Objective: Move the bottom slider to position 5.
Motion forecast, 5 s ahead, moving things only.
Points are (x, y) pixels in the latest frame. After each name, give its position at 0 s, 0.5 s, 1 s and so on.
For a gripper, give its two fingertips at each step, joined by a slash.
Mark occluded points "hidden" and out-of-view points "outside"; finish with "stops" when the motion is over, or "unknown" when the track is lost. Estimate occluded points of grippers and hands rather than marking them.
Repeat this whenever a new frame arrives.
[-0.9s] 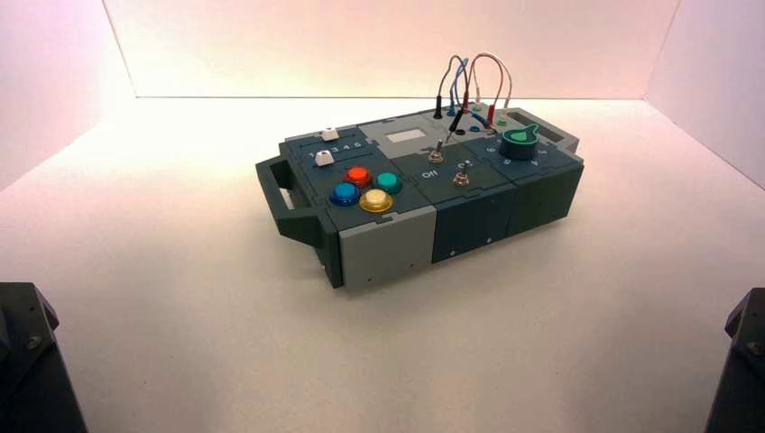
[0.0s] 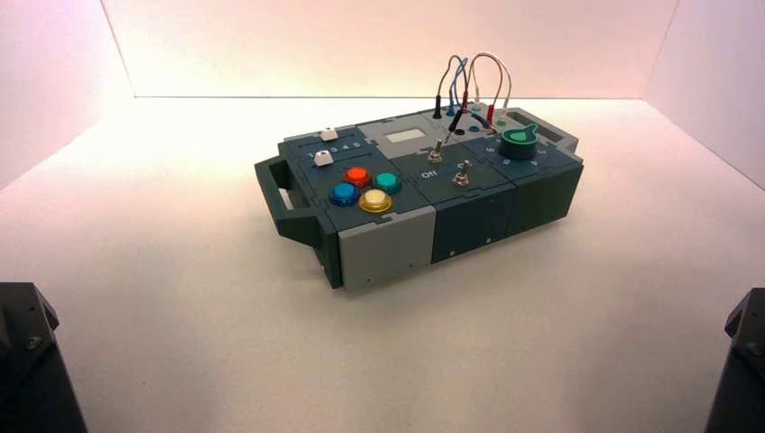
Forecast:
white slider knob: (324, 158) (324, 158) (324, 158) (324, 158) (324, 158) (324, 158) (325, 158) (330, 156) (341, 153) (359, 150) (360, 150)
robot's right gripper: outside (554, 20)/(555, 20) (439, 52)/(439, 52) (337, 122)/(337, 122) (285, 144)/(285, 144) (290, 150)/(290, 150) (303, 163)/(303, 163) (310, 166)/(311, 166) (321, 164)/(321, 164) (348, 152)/(349, 152) (352, 151)/(352, 151)

